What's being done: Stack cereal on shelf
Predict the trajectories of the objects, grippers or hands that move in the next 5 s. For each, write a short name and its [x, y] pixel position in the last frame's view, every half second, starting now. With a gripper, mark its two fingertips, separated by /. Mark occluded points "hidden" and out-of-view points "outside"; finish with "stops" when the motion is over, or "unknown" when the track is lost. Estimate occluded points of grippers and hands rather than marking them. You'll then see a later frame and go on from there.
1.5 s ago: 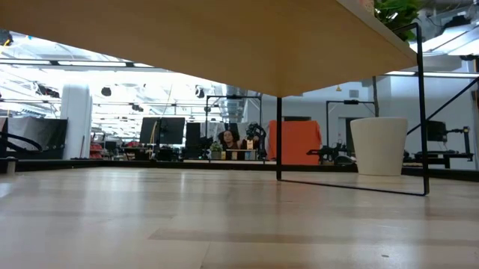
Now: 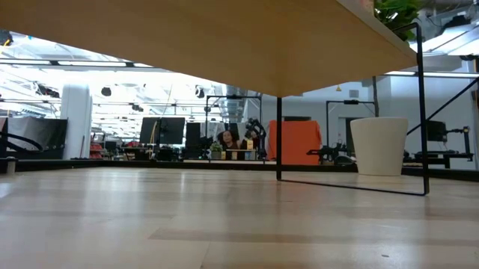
left gripper: outside outside outside outside outside outside outside [135, 25]/[135, 55] [135, 54]/[134, 82] [135, 72]/[134, 99] [135, 72]/[134, 99]

